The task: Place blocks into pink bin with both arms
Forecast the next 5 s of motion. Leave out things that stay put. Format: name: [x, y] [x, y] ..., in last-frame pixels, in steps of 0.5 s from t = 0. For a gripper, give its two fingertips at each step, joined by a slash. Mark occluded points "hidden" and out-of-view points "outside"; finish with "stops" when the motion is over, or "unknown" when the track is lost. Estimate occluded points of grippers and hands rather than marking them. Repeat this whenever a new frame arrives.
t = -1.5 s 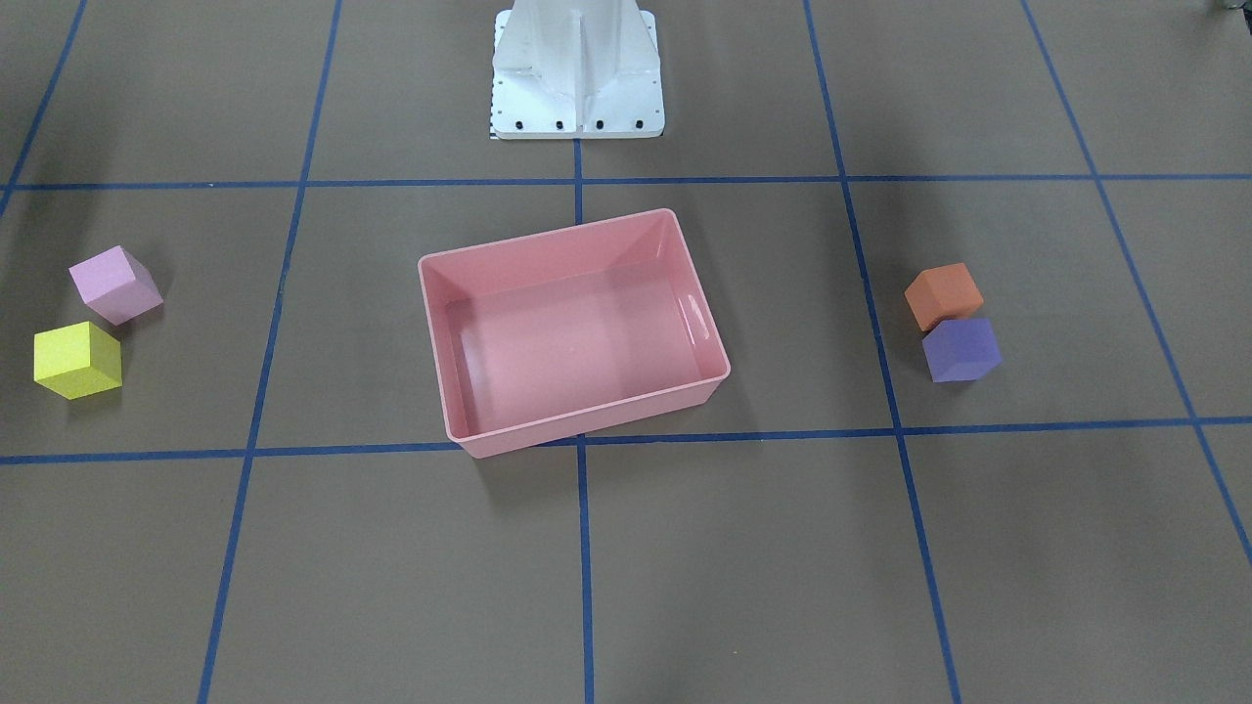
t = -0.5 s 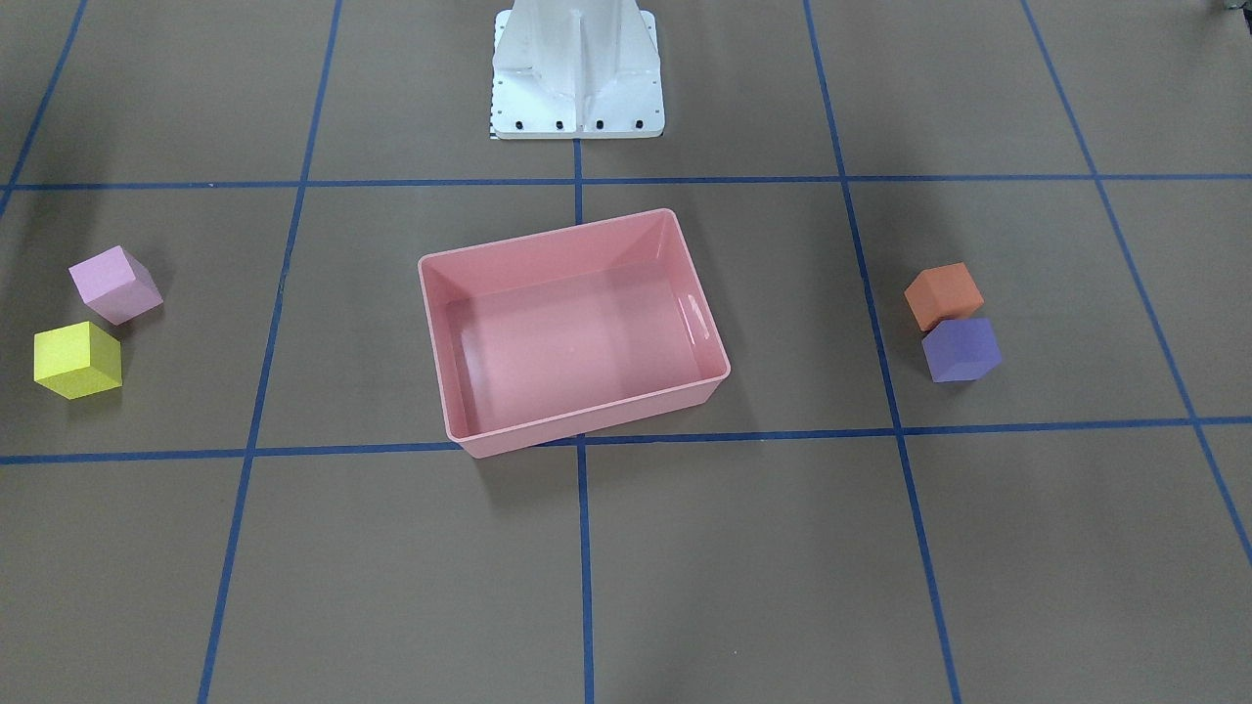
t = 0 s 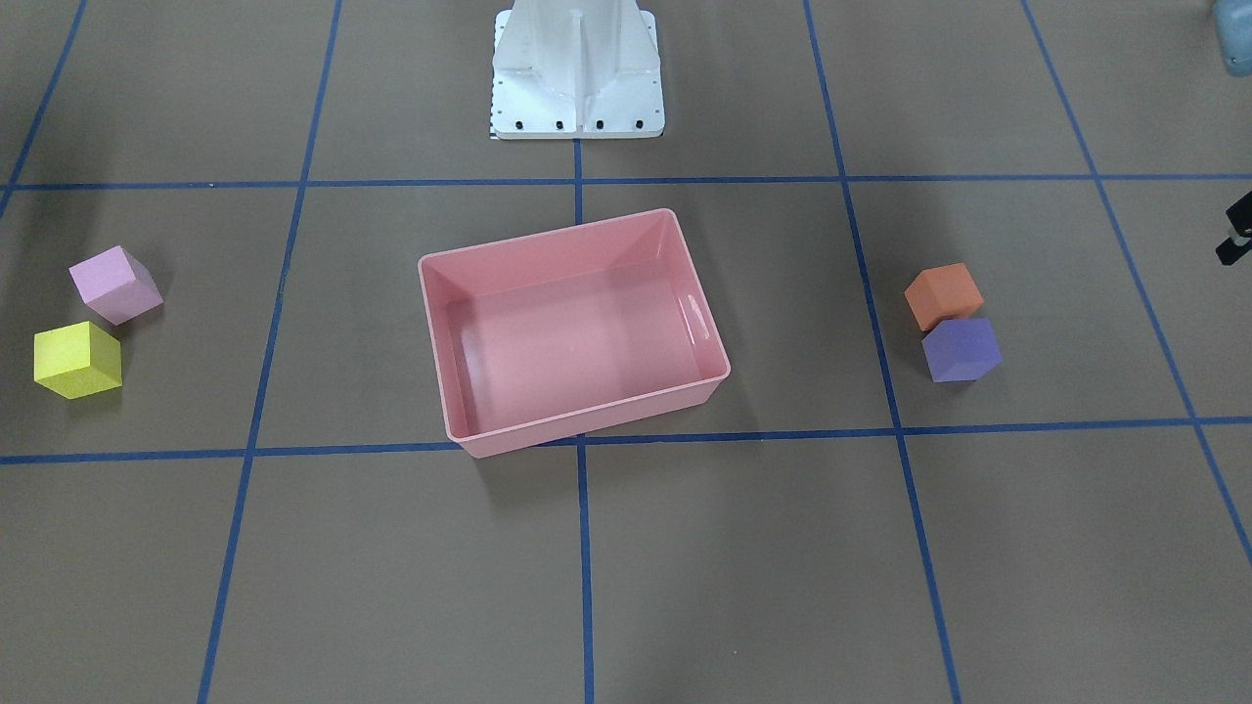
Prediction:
orange block: [943, 295] [943, 295] [943, 295] [943, 295] [943, 295] [943, 295] [943, 295] [942, 295] [946, 278] [944, 243] [838, 231]
robot's left gripper: outside/[1224, 259] [1138, 271]/[1074, 279] [1018, 282]/[955, 293] [1005, 290]/[943, 298] [1003, 289]/[941, 296] [986, 287]/[926, 293] [977, 288]/[917, 295] [967, 293]/[916, 299] [969, 277]/[929, 281] [973, 238]/[928, 244] [896, 228]/[847, 238]

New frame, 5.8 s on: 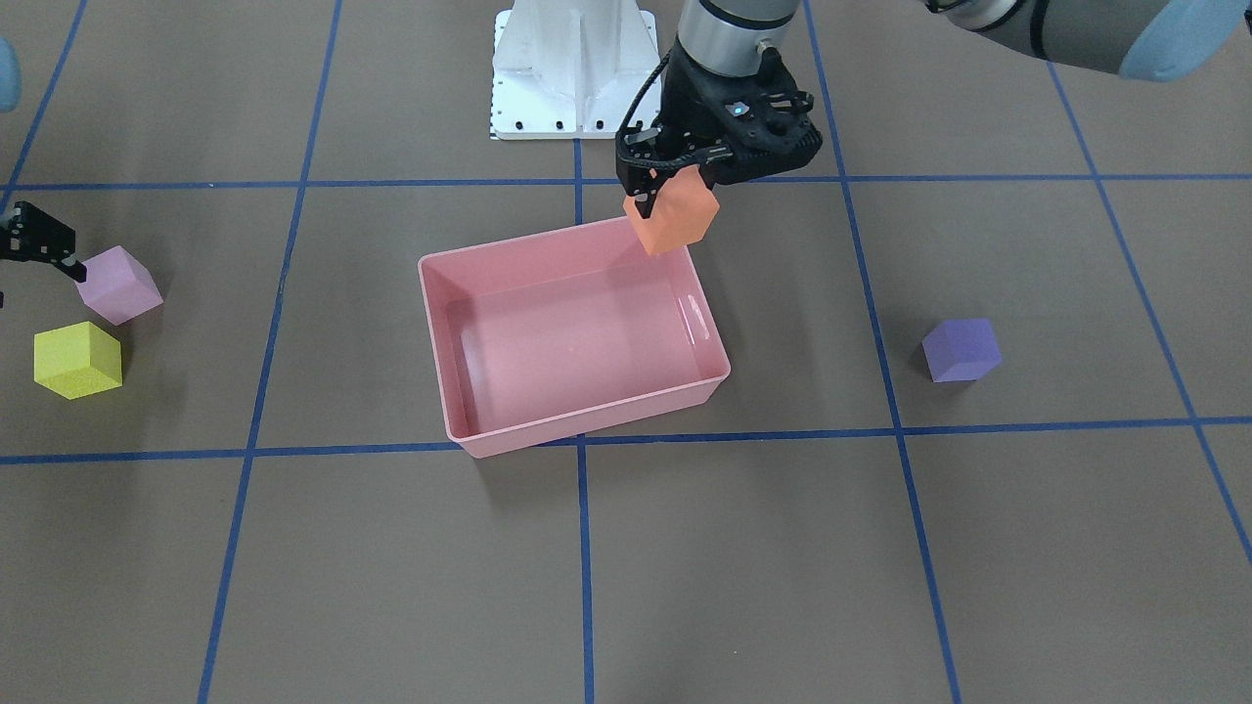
orange block: [671, 211] [602, 228] [588, 239] [578, 252] [549, 305] [537, 318] stops
light pink block: [115, 286] [115, 286] [115, 286] [116, 286] [120, 286] [108, 274] [90, 257] [169, 245] [271, 234] [351, 227] [395, 227]
robot's left gripper: [693, 204]/[643, 217] [622, 220]/[572, 236] [606, 229]/[557, 245] [599, 241]/[551, 257] [602, 255]/[539, 274] [609, 253]/[536, 275] [656, 241]/[577, 257] [835, 248]/[754, 253] [947, 286]/[871, 284] [975, 323]/[903, 322] [1017, 342]/[945, 340]
robot's right gripper: [82, 278]/[5, 302] [128, 273]/[55, 301] [135, 268]/[63, 297] [142, 266]/[71, 294] [144, 268]/[79, 295] [134, 271]/[92, 289] [104, 247]/[64, 268] [117, 223]/[70, 245] [266, 220]/[213, 234] [402, 214]/[349, 225] [458, 216]/[406, 225]

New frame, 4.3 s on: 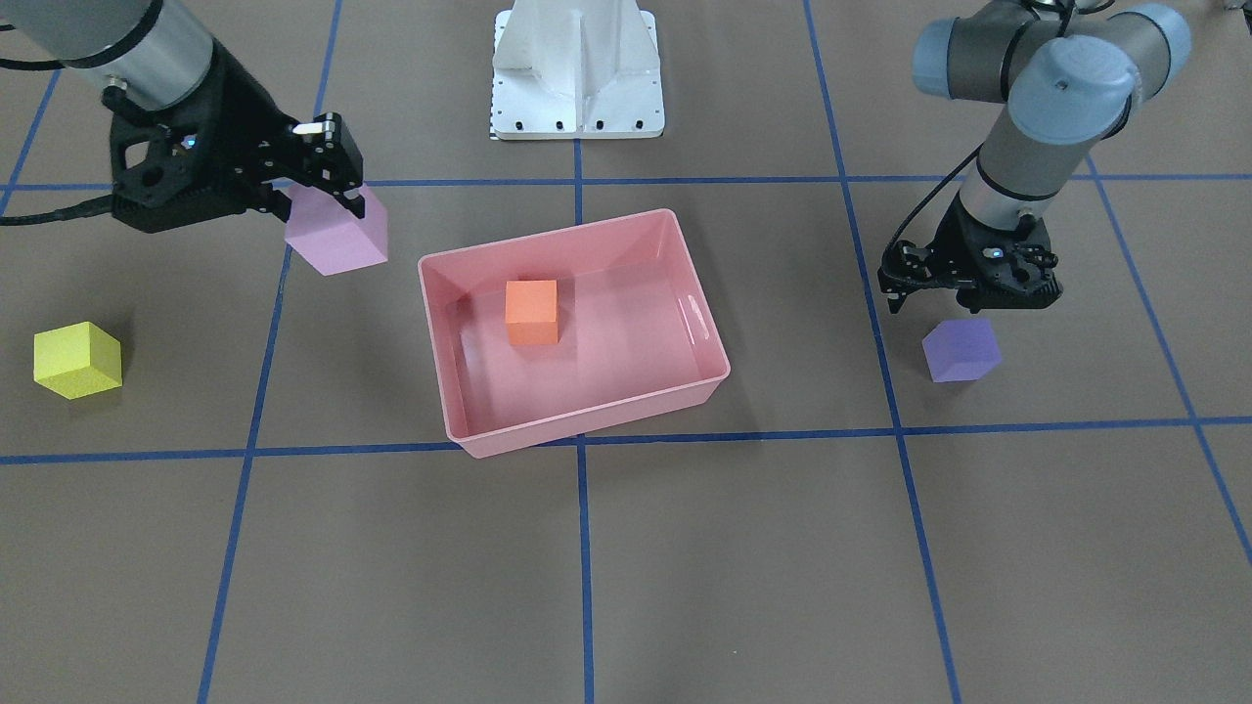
light pink block: [335, 227] [378, 227] [422, 227] [451, 227] [450, 227] [449, 227] [453, 229] [462, 233] [471, 236] [493, 322] [504, 379]
purple block: [961, 350] [961, 350] [961, 350] [961, 350] [961, 350] [961, 350] [961, 350] [961, 350] [961, 350] [949, 341] [933, 329]
robot's left gripper: [967, 309]/[894, 308] [995, 336]/[924, 335] [1029, 347]/[958, 347] [1025, 351]/[954, 353] [1021, 359]/[952, 361] [1016, 356]/[948, 360] [1013, 354]/[946, 360] [1003, 352]/[938, 358] [989, 355]/[942, 359] [970, 343]/[930, 345] [968, 340]/[928, 342]
robot's right gripper: [362, 216]/[308, 227] [439, 214]/[387, 224] [473, 217]/[421, 226] [477, 218]/[425, 228] [478, 217]/[426, 227] [475, 218]/[423, 227] [473, 218]/[421, 227] [475, 219]/[423, 228] [493, 224]/[442, 233] [524, 235]/[460, 247] [534, 230]/[451, 246]

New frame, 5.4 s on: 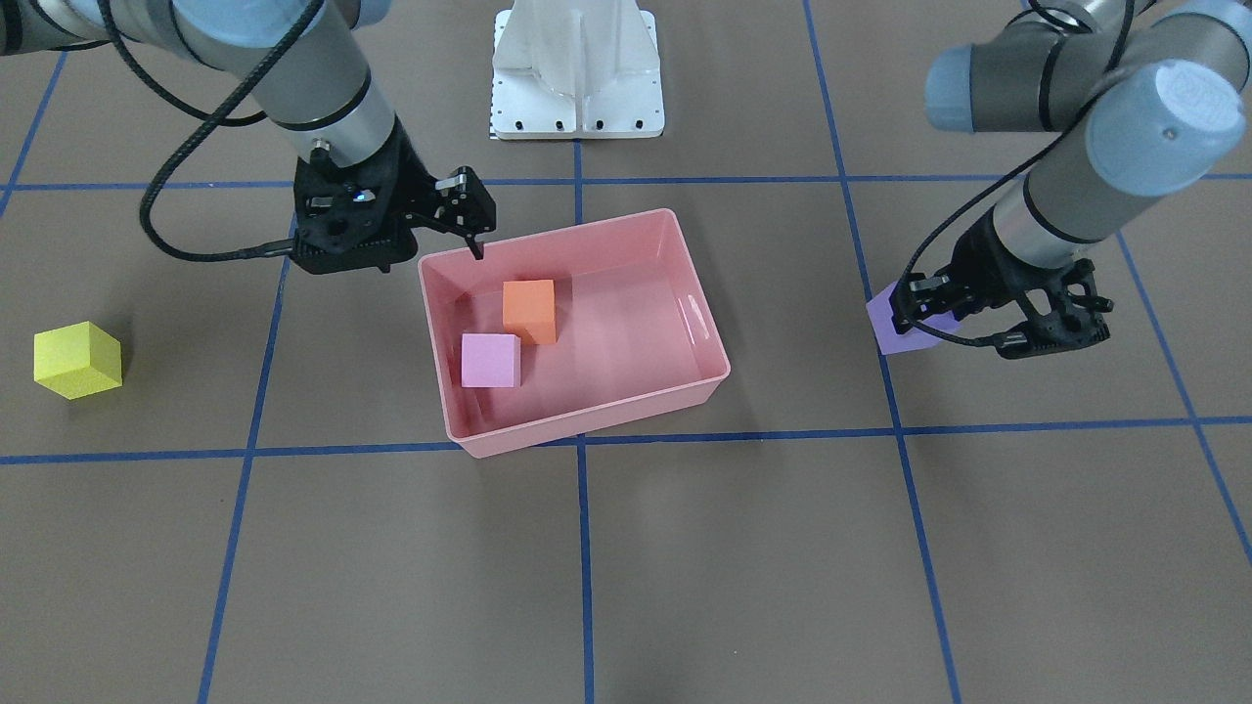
purple block: [912, 315] [758, 251] [685, 248] [656, 278] [634, 301] [636, 302] [637, 303] [631, 325] [623, 352] [625, 361] [628, 368]
yellow block: [76, 360] [76, 360] [76, 360] [76, 360] [76, 360] [76, 360] [76, 360] [76, 360] [76, 360] [123, 338] [173, 314]
robot's left gripper: [942, 322]/[899, 328] [807, 242]/[758, 255] [680, 251]/[633, 264] [663, 290]/[619, 303] [663, 299]/[619, 312] [665, 300]/[621, 313] [665, 301]/[621, 313] [665, 301]/[622, 313] [675, 297]/[609, 315] [676, 292]/[602, 311] [715, 276]/[635, 287]
robot's right gripper: [475, 260]/[390, 272] [279, 312]/[185, 332] [94, 335]/outside [43, 353]/outside [41, 364]/outside [85, 340]/[2, 364] [105, 331]/[25, 355] [104, 345]/[24, 369] [105, 353]/[29, 376] [102, 353]/[50, 370] [99, 322]/[39, 342]

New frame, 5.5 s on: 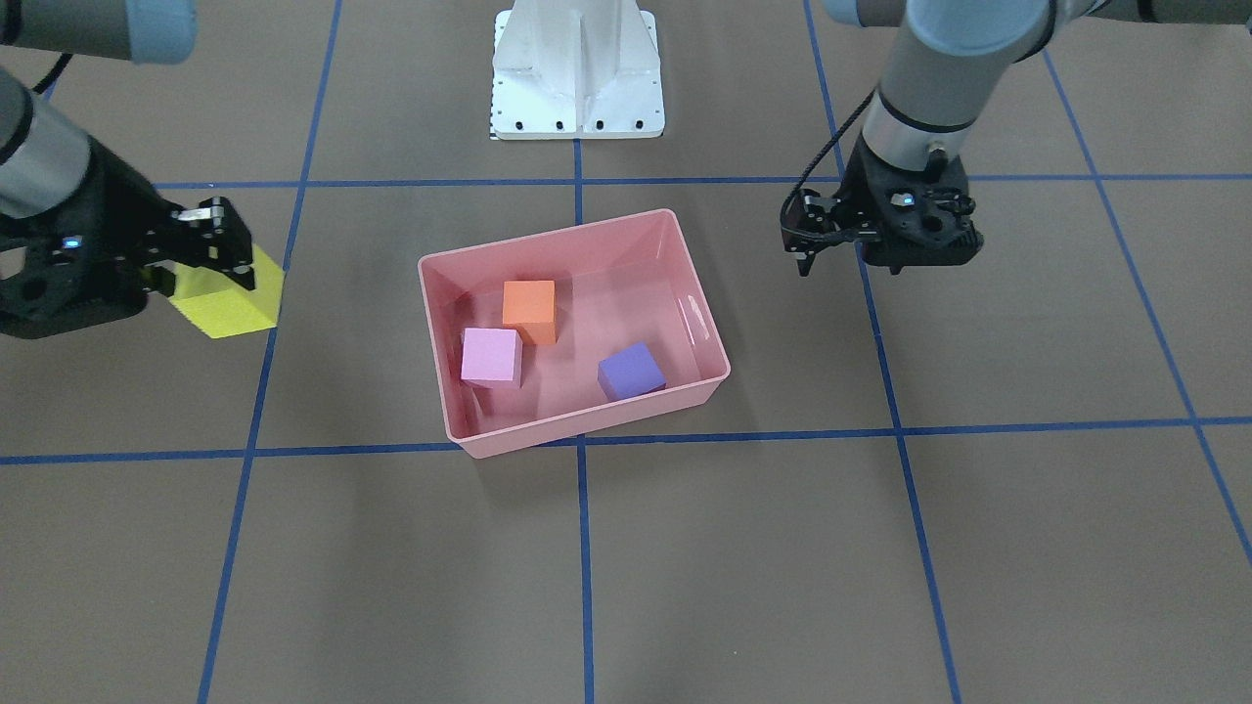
yellow block: [225, 289] [450, 260] [554, 273] [593, 307] [612, 326] stops
robot's left gripper: [885, 271]/[802, 272] [1015, 284]/[933, 276] [1054, 284]/[973, 275] [1056, 284]/[975, 276] [1058, 284]/[977, 276] [1116, 280]/[1032, 273] [1236, 263]/[1145, 253] outside/[1209, 226] outside stops
robot's right gripper: [250, 284]/[193, 297] [494, 256]/[442, 260] [597, 249]/[550, 251] [617, 247]/[561, 249] [624, 244]/[543, 250] [361, 281]/[265, 295] [10, 280]/outside outside outside outside outside

